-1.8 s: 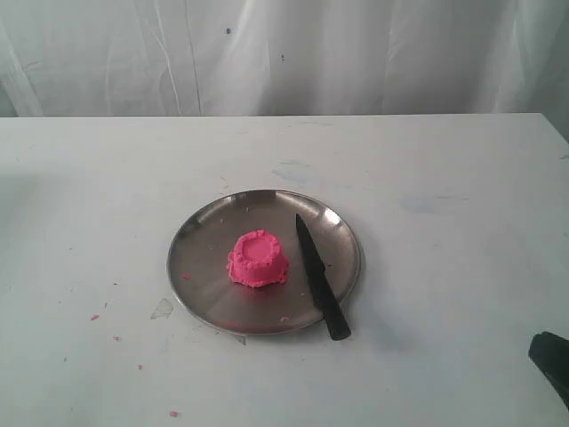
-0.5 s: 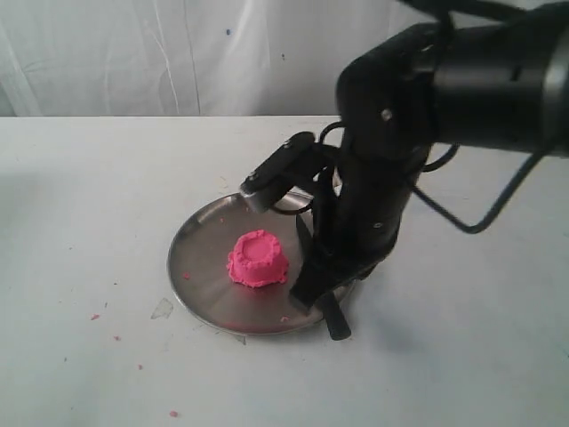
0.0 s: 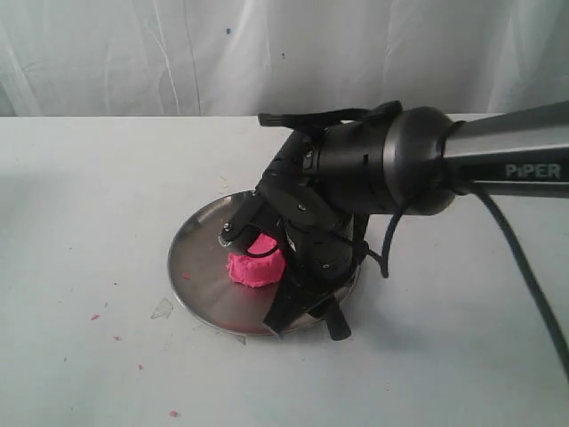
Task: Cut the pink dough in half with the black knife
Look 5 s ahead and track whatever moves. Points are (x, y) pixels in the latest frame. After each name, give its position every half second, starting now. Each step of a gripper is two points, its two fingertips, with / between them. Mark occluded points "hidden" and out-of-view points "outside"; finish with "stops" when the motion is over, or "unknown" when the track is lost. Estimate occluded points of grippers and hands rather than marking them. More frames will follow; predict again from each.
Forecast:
black knife: (319, 278) (319, 278) (319, 278) (317, 282) (321, 269) (328, 228) (290, 216) (250, 228) (238, 219) (235, 236) (235, 272)
robot's left gripper: outside outside outside outside outside outside outside outside outside outside/(5, 229) (111, 169)/(120, 244)
robot's right gripper: (314, 309)/(339, 275) (311, 313)/(339, 285) (308, 307)/(338, 284) (313, 311)/(330, 298) (329, 302)/(345, 291) (344, 228)/(361, 216) (301, 250)/(317, 234) (268, 277)/(284, 263) (258, 254)/(272, 245) (245, 257)/(258, 248) (247, 318)/(260, 309)

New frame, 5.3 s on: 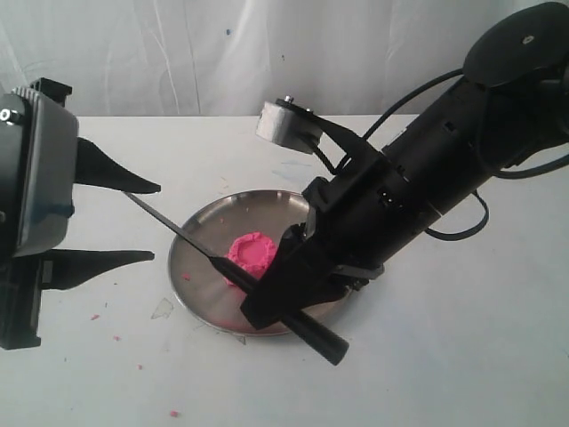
black knife: (235, 273) (235, 273) (238, 281) (252, 294) (257, 281) (254, 269) (232, 283) (236, 280) (240, 273) (242, 267) (243, 267)
robot's left gripper: (149, 183)/(149, 255) (155, 184)/(155, 238) (155, 212)/(153, 233) (155, 240)/(153, 252) (159, 254)/(158, 261) (162, 252)/(161, 259) (164, 264)/(164, 271) (168, 260)/(167, 267) (172, 253)/(172, 260) (177, 248)/(177, 254) (177, 248)/(177, 254)
robot's right gripper: (247, 320)/(260, 310) (246, 319)/(258, 309) (247, 320)/(260, 311) (258, 329)/(269, 318) (276, 312)/(291, 293) (281, 287)/(295, 266) (291, 292)/(304, 249) (281, 300)/(292, 254) (271, 290)/(282, 243) (270, 289)/(280, 243) (281, 302)/(291, 257)

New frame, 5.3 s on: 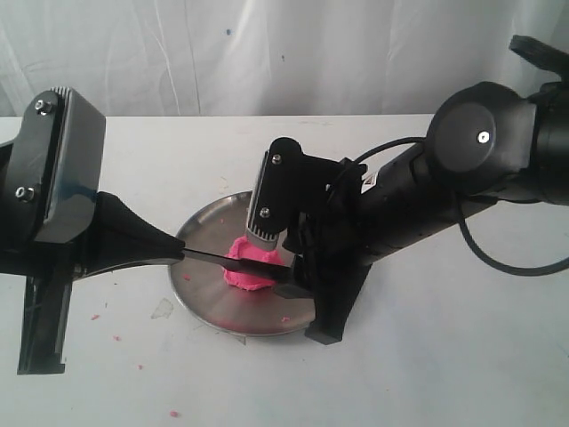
black knife: (244, 266) (244, 265) (245, 265) (245, 264) (272, 234) (298, 204) (287, 218) (278, 220) (285, 230) (290, 245) (290, 255)
robot's left gripper: (176, 247)/(177, 253) (176, 244)/(177, 250) (176, 241)/(177, 248) (178, 237)/(179, 244) (155, 156)/(172, 209) (162, 137)/(172, 149) (199, 144)/(202, 147) (206, 201)/(209, 203) (196, 147)/(199, 150) (202, 186)/(205, 188) (209, 202)/(211, 204)
robot's right gripper: (280, 294)/(290, 250) (279, 287)/(286, 251) (276, 287)/(280, 259) (275, 289)/(278, 266) (340, 285)/(342, 268) (365, 264)/(370, 248) (326, 270)/(330, 253) (312, 240)/(318, 224) (332, 242)/(339, 229) (319, 265)/(326, 252) (320, 273)/(328, 261)

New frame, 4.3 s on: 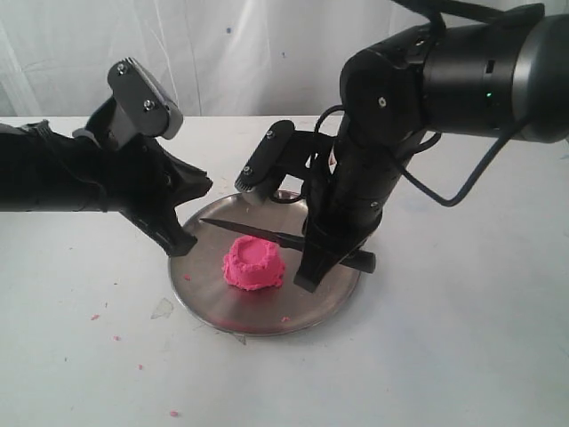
black knife: (290, 241) (290, 251) (291, 256) (292, 259) (292, 263) (291, 263) (290, 262) (290, 262) (290, 269) (290, 274) (289, 277)
robot's left gripper: (199, 179)/(207, 187) (209, 198)/(211, 200) (209, 202)/(211, 204) (209, 204)/(211, 206) (224, 206)/(226, 207) (215, 200)/(217, 200) (196, 212)/(198, 212) (222, 233)/(224, 233) (222, 238)/(224, 238) (223, 240)/(225, 240) (220, 248)/(222, 248)
robot's right gripper: (322, 260)/(329, 247) (320, 270)/(327, 258) (326, 269)/(334, 257) (319, 283)/(327, 272) (319, 285)/(327, 274) (319, 285)/(326, 274) (318, 284)/(325, 272) (317, 284)/(325, 272) (317, 287)/(325, 275) (318, 302)/(325, 291) (318, 306)/(325, 295)

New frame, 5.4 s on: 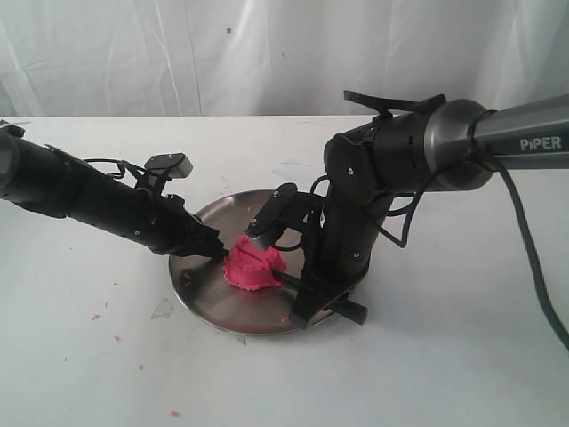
black knife: (289, 280) (287, 287) (285, 294) (289, 292) (301, 275) (288, 217) (300, 209) (318, 241) (316, 254) (309, 255) (309, 255)
pink dough: (254, 262) (252, 267) (250, 271) (249, 273) (254, 268) stops
robot's left gripper: (219, 250)/(221, 250) (219, 209)/(221, 209) (218, 210)/(220, 210) (218, 209)/(220, 209) (218, 206)/(220, 206) (209, 165)/(211, 165) (180, 119)/(182, 120) (126, 68)/(129, 69) (84, 88)/(88, 89) (56, 125)/(60, 126) (50, 150)/(54, 151)
robot's right gripper: (318, 308)/(325, 297) (319, 308)/(326, 297) (318, 318)/(325, 306) (319, 317)/(326, 306) (329, 298)/(337, 288) (307, 278)/(317, 269) (316, 219)/(328, 223) (313, 270)/(325, 275) (311, 274)/(329, 281) (315, 203)/(339, 211) (384, 127)/(384, 127)

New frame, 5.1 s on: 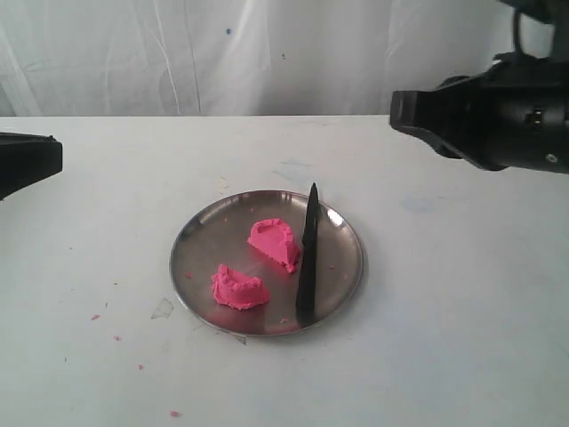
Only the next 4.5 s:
robot's left gripper: (52, 152)/(55, 153) (52, 152)/(55, 153) (52, 152)/(55, 154) (52, 152)/(55, 154) (52, 152)/(55, 154) (52, 152)/(55, 154) (19, 214)/(23, 217) outside/(2, 364) outside outside
robot's right gripper: (400, 115)/(400, 115) (456, 71)/(456, 71) (471, 55)/(471, 55) (558, 185)/(558, 185) (567, 303)/(567, 303) (566, 311)/(566, 311) stops

